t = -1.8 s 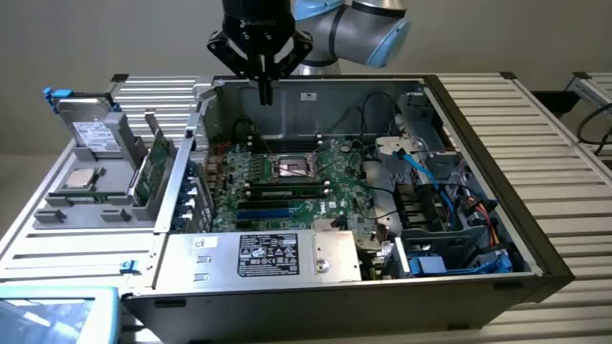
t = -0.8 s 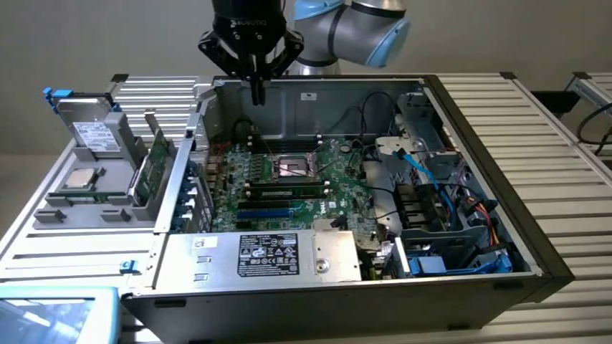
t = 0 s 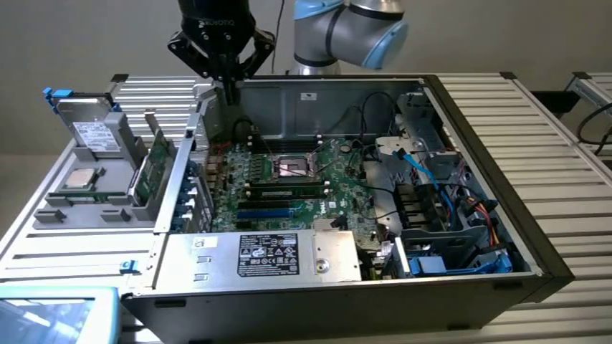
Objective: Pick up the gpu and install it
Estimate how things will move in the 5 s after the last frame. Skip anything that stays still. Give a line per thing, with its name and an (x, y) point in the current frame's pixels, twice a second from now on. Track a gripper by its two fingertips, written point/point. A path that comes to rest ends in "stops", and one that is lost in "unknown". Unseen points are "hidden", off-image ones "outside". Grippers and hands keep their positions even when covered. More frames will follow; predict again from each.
gripper: (234, 101)/(232, 101) (218, 101)/(217, 101) (202, 101)/(200, 101) (186, 101)/(184, 101) (170, 100)/(168, 100) (154, 100)/(153, 100) (139, 99)/(137, 99) (125, 98)/(123, 98) stops

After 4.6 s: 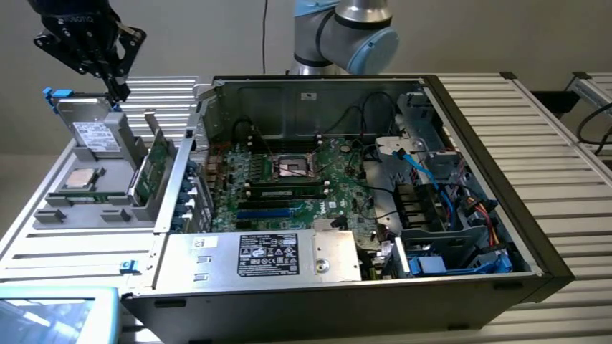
gripper: (123, 98)/(122, 98) (123, 97)/(122, 97) (124, 97)/(122, 97) (124, 97)/(122, 97) (127, 97)/(119, 97) (133, 97)/(112, 97) (127, 100)/(103, 100) (125, 104)/(101, 104) (127, 109)/(104, 109) (128, 114)/(105, 114) (125, 119)/(102, 119)

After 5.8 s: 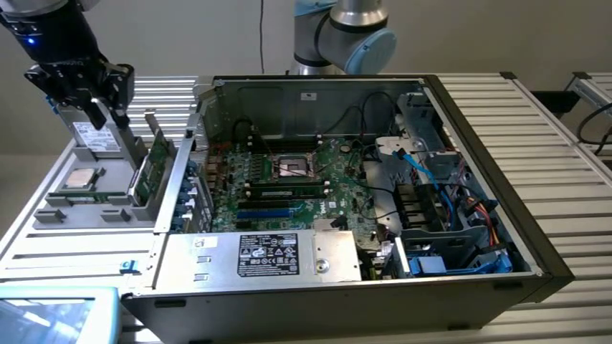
gripper: (125, 127)/(103, 126) (125, 129)/(104, 128) (127, 130)/(105, 129) (129, 134)/(108, 133) (131, 138)/(110, 138) (134, 141)/(113, 142) (138, 145)/(117, 145) (140, 148)/(120, 148) (142, 152)/(121, 152) (143, 156)/(123, 156) (145, 160)/(125, 160)

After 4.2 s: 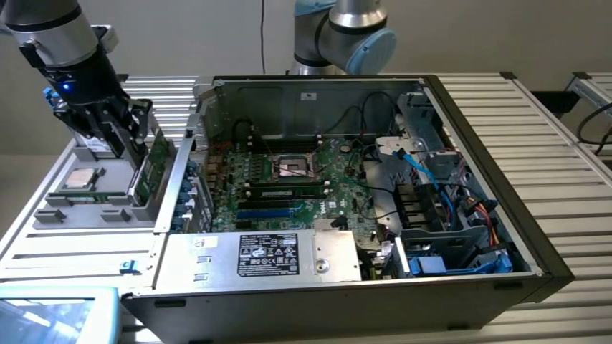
gripper: (142, 153)/(122, 154) (144, 157)/(124, 158) (146, 161)/(126, 161) (150, 164)/(131, 165) (154, 168)/(134, 168) (154, 170)/(135, 170) (156, 173)/(137, 174) (158, 174)/(139, 175) (159, 175)/(140, 175) stops

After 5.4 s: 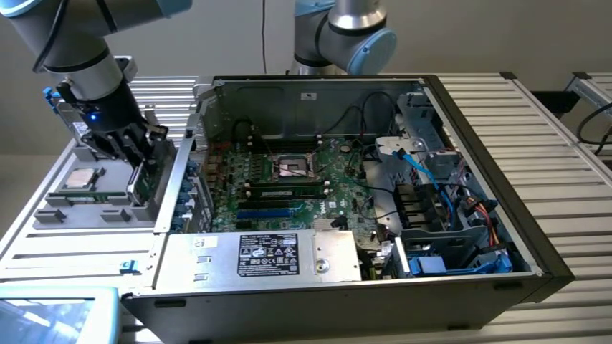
green graphics card: (147, 163) (143, 156) (139, 148) (134, 138) (129, 128) (128, 116) (127, 105) (127, 93) (129, 83) (141, 76) (157, 75)
gripper: (154, 173)/(143, 174) (149, 165)/(139, 165) (145, 155)/(134, 155) (140, 145)/(129, 145) (135, 135)/(123, 135) (129, 123)/(117, 123) (125, 111)/(112, 111) (126, 98)/(113, 98) (134, 85)/(121, 85) (146, 75)/(132, 75) (162, 73)/(148, 73)

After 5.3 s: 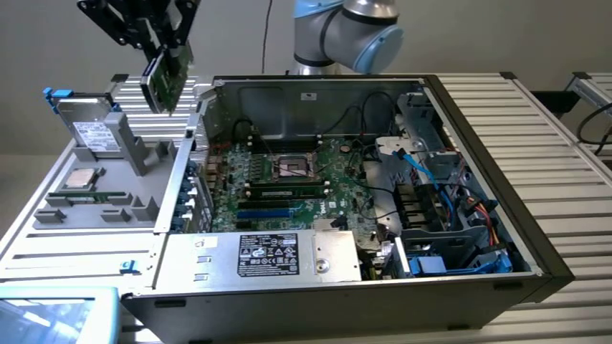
green graphics card: (167, 75) (184, 77) (200, 79) (214, 82) (226, 86) (242, 89) (258, 93) (273, 94) (286, 100) (298, 107) (311, 111)
gripper: (172, 72)/(159, 73) (189, 72)/(176, 72) (206, 73)/(193, 73) (219, 75)/(205, 75) (231, 79)/(218, 79) (248, 82)/(235, 82) (264, 86)/(251, 86) (279, 92)/(266, 92) (290, 99)/(277, 99) (302, 105)/(289, 106) (316, 110)/(303, 110)

